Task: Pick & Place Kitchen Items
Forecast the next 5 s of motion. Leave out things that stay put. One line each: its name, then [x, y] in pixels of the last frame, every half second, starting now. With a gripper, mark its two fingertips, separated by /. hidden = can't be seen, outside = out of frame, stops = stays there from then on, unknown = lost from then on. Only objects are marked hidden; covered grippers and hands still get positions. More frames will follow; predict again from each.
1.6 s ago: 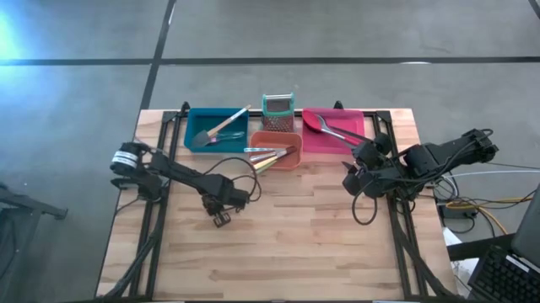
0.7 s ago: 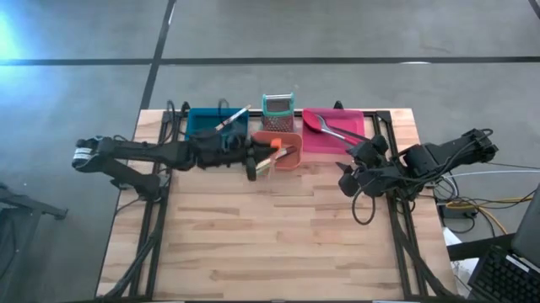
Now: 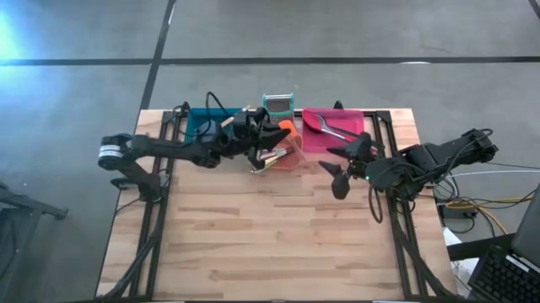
orange silicone spatula with clear handle: [294, 140] [303, 141] [312, 141] [316, 141] [318, 138] [322, 131] [320, 161] [315, 186] [307, 191] [304, 183] [304, 179]
robot's left gripper: [289, 126]/[289, 128] [299, 127]/[298, 129] [308, 126]/[307, 127] [312, 127]/[312, 129] [313, 127]/[311, 132] [315, 158]/[309, 166] [259, 169]/[259, 177] [256, 127]/[257, 138] [275, 160]/[272, 172] [289, 176]/[286, 187] [293, 175]/[290, 186]
robot's right gripper: [320, 161]/[328, 150] [318, 166]/[325, 154] [318, 166]/[324, 154] [321, 160]/[322, 158] [321, 159]/[321, 159] [328, 153]/[328, 153] [347, 171]/[347, 171] [339, 199]/[339, 199] [332, 198]/[332, 198] [328, 190]/[328, 190] [321, 188]/[321, 188]

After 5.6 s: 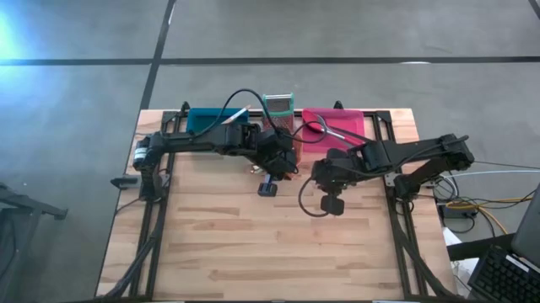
orange silicone spatula with clear handle: [303, 175] [283, 151] [259, 131] [234, 125] [226, 130] [223, 131] [224, 136] stops
robot's left gripper: [290, 176]/[289, 177] [281, 163]/[281, 164] [248, 126]/[248, 128] [221, 131]/[222, 132] [217, 137]/[218, 138] [212, 137]/[213, 138] [214, 138]/[217, 140] [221, 118]/[225, 123] [226, 161]/[226, 162] [199, 164]/[199, 165] [191, 168]/[191, 168]
robot's right gripper: [320, 188]/[320, 188] [325, 189]/[326, 184] [337, 181]/[341, 170] [341, 173]/[345, 162] [341, 173]/[345, 162] [340, 167]/[345, 156] [340, 164]/[345, 154] [335, 163]/[340, 154] [327, 178]/[327, 178] [354, 167]/[354, 167] [359, 167]/[359, 167]

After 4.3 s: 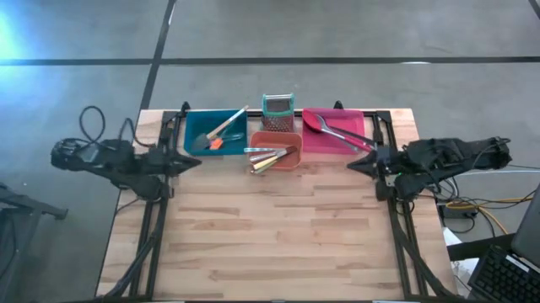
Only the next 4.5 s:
robot's left gripper: [205, 162]/[205, 162] [195, 168]/[195, 168] [201, 166]/[201, 167] [207, 173]/[208, 173] [210, 177]/[210, 178] stops
robot's right gripper: [347, 168]/[347, 168] [354, 168]/[354, 168] [357, 164]/[357, 164] [345, 174]/[345, 174] [341, 180]/[341, 180] stops

